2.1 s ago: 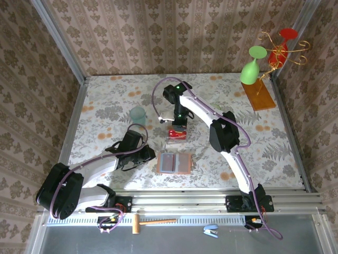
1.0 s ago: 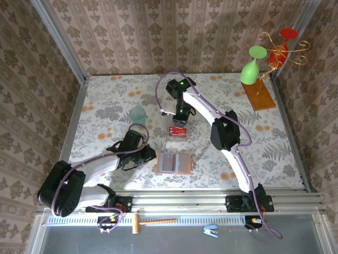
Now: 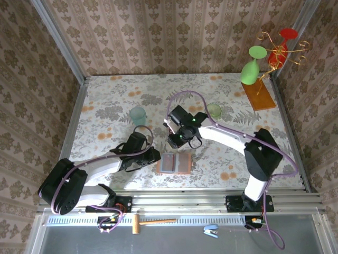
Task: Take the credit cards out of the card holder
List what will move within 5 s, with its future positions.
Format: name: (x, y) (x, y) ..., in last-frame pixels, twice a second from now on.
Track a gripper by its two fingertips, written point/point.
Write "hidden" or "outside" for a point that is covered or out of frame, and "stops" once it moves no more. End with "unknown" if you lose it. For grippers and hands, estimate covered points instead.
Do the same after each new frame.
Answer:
robot's left gripper: (159, 158)/(161, 157) (161, 162)/(163, 161) (160, 161)/(161, 160) (160, 164)/(162, 163) (160, 165)/(161, 164) (160, 165)/(161, 164) (159, 165)/(161, 164) (159, 165)/(161, 164) (159, 165)/(160, 165) (162, 159)/(164, 158) (166, 160)/(168, 159)
robot's right gripper: (172, 144)/(175, 142) (175, 150)/(178, 150) (170, 155)/(173, 156) (170, 157)/(173, 157) (168, 160)/(171, 161) (167, 161)/(172, 162) (169, 161)/(173, 162) (171, 162)/(175, 163) stops

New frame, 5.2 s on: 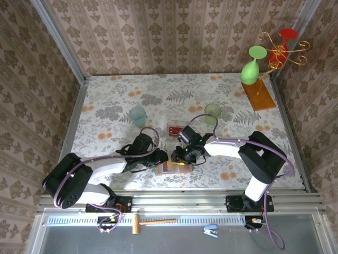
robot's left gripper: (166, 160)/(169, 159) (169, 157)/(171, 156) (174, 153)/(178, 151) (181, 154)/(187, 152) (179, 154)/(184, 152) (169, 154)/(174, 151) (164, 160)/(168, 158) (165, 159)/(166, 158) (165, 160)/(166, 160) stops
robot's right gripper: (173, 161)/(177, 162) (174, 157)/(178, 159) (181, 150)/(186, 151) (187, 150)/(192, 152) (185, 150)/(189, 151) (176, 156)/(181, 158) (170, 156)/(175, 157) (171, 157)/(174, 157) (170, 158)/(173, 159) (170, 159)/(173, 160) (170, 160)/(175, 161)

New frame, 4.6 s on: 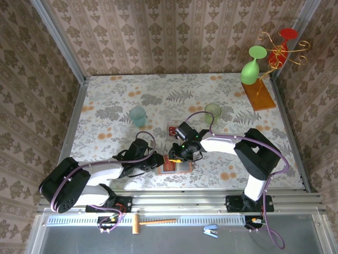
robot's right gripper: (170, 159)/(173, 160) (170, 160)/(175, 161) (171, 159)/(175, 160) (171, 159)/(176, 160) (171, 160)/(175, 161) (171, 161)/(175, 162) (173, 161)/(177, 162) (174, 158)/(178, 159) (176, 159)/(180, 160) stops

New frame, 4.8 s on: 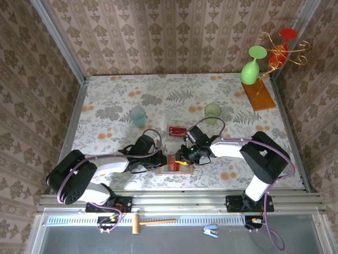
red credit card: (173, 163) (176, 162) (179, 162) (181, 161) (181, 161) (180, 161) (182, 159) (181, 147) (182, 138) (180, 130) (178, 129)
robot's left gripper: (167, 163)/(167, 163) (167, 162)/(168, 162) (167, 162)/(168, 162) (167, 163)/(168, 162) (167, 162)/(168, 162) (167, 162)/(168, 162) (167, 162)/(167, 162) (163, 159)/(163, 159) (157, 161)/(158, 160) (155, 161)/(156, 160) (154, 161)/(155, 161)
robot's right gripper: (176, 161)/(179, 162) (177, 160)/(178, 160) (181, 158)/(182, 159) (186, 158)/(186, 159) (183, 158)/(184, 159) (183, 160)/(184, 160) (185, 160)/(185, 160) (184, 146)/(184, 146) (184, 137)/(184, 137) (181, 125)/(181, 125) (178, 127)/(178, 127)

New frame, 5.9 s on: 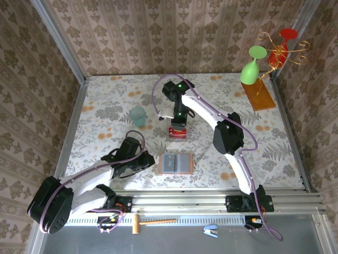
robot's left gripper: (154, 162)/(154, 162) (156, 162)/(156, 161) (157, 160)/(158, 160) (159, 159)/(160, 159) (161, 164)/(161, 163) (161, 165)/(161, 165) (161, 165)/(161, 165) (160, 165)/(161, 165) (161, 165)/(161, 165) (160, 161)/(161, 161) (163, 161)/(167, 159)
robot's right gripper: (178, 129)/(178, 126) (178, 128)/(180, 125) (175, 132)/(179, 132) (173, 147)/(176, 148) (169, 156)/(173, 157) (169, 161)/(173, 162) (168, 162)/(172, 163) (170, 163)/(173, 164) stops

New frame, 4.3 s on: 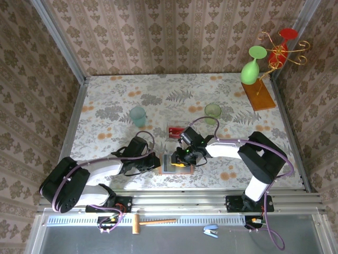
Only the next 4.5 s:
robot's left gripper: (160, 165)/(161, 164) (162, 159)/(165, 157) (164, 162)/(168, 160) (166, 161)/(169, 160) (168, 160)/(170, 159) (170, 158)/(173, 156) (177, 158)/(183, 155) (183, 159)/(189, 156) (177, 154)/(183, 151) (168, 158)/(171, 156)
robot's right gripper: (173, 163)/(176, 164) (172, 162)/(175, 164) (172, 162)/(176, 163) (172, 162)/(175, 163) (172, 161)/(176, 163) (180, 154)/(184, 156) (187, 150)/(191, 152) (189, 151)/(193, 153) (187, 151)/(191, 153) (178, 157)/(180, 158)

